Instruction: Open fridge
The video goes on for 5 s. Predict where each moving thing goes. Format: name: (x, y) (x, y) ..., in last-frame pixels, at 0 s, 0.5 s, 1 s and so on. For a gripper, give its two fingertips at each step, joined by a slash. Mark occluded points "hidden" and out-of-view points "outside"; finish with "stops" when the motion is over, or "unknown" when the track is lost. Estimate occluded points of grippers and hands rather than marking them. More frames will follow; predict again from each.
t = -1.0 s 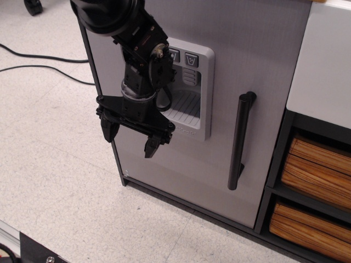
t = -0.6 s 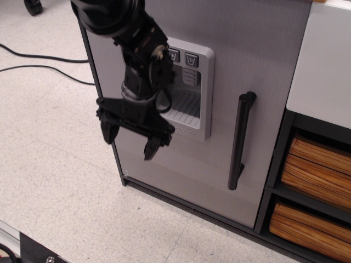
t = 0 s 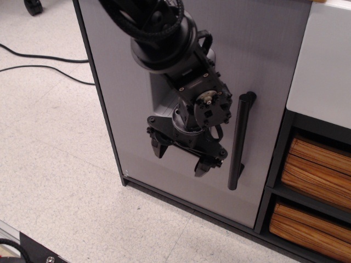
gray fridge door with black handle: (190, 99) (190, 99) (190, 99) (190, 99) (184, 104) (177, 111) (173, 115) (173, 115) (173, 115) (173, 115) (167, 119)
black robot gripper: (159, 158)/(197, 176) (208, 146)/(245, 163) (219, 129)/(249, 142) (229, 112)/(253, 121) (211, 116)/(232, 124) (185, 125)/(206, 133) (164, 149)/(192, 162) (166, 189)/(210, 215) (237, 207)/(280, 236) (256, 181)/(300, 205) (251, 164)/(295, 184)

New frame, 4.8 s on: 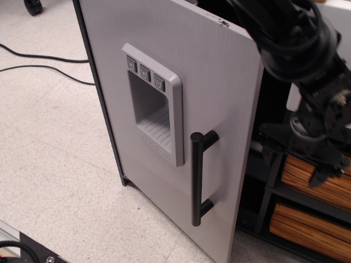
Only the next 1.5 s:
gray fridge door with black handle: (173, 115) (157, 124) (141, 133) (111, 146)
black robot gripper: (268, 166)/(312, 187) (226, 161)/(271, 180) (184, 156)/(231, 174) (131, 164)/(177, 184)

